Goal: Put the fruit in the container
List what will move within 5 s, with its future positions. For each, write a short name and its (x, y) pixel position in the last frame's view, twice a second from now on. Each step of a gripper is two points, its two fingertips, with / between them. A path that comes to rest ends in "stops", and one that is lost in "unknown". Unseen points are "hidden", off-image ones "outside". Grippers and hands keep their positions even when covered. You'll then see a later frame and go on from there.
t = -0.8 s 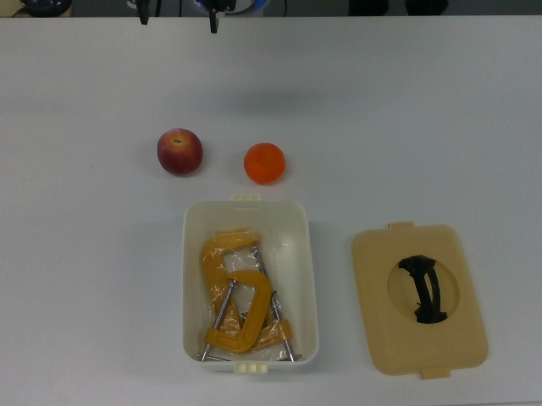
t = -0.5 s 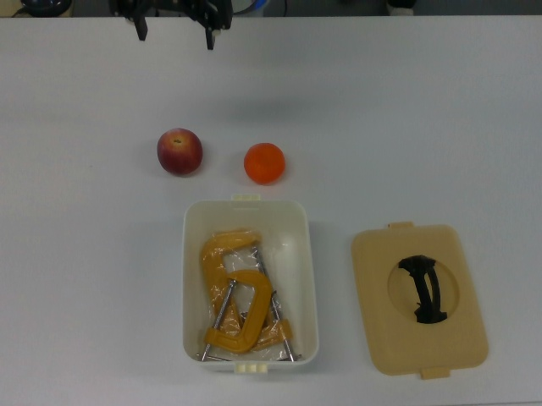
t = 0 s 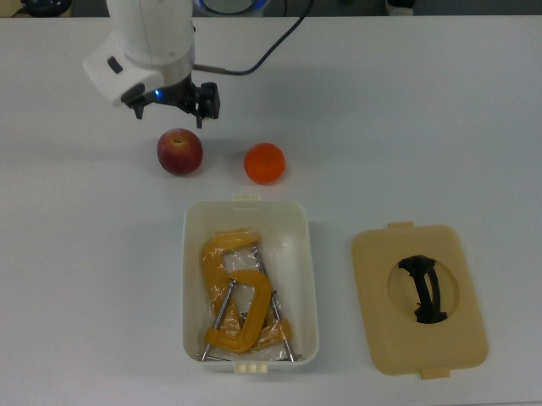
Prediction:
red apple: (180, 151) (181, 152) (165, 148) (160, 168) (236, 232) (279, 255) stops
orange fruit: (264, 163) (264, 163) (264, 163) (264, 163) (264, 163) (264, 163) (264, 163) (266, 164) (262, 158) (254, 199) (228, 236)
gripper: (143, 114)/(198, 123) (159, 144)/(207, 150) (150, 149)/(195, 154) (126, 161)/(185, 167) (155, 203)/(222, 213) (194, 164)/(253, 171) (232, 147)/(281, 139) (245, 172)/(287, 162) (240, 167)/(282, 160) (226, 192)/(277, 192) (227, 236)/(282, 240)

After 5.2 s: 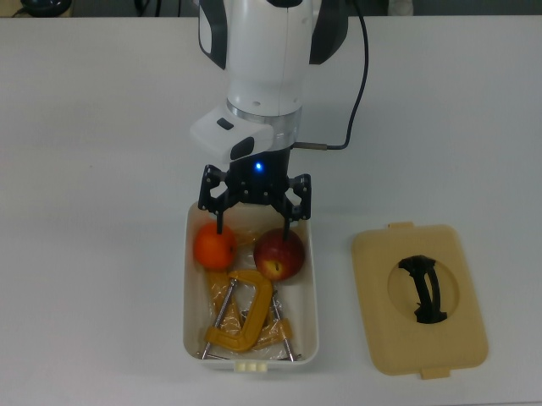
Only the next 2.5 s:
orange fruit: (214, 246) (212, 262) stops
gripper: (223, 231)/(282, 237) (210, 125)/(268, 138) (160, 37)/(223, 46) (158, 37)/(222, 43) (157, 36)/(221, 43) (146, 31)/(210, 38)

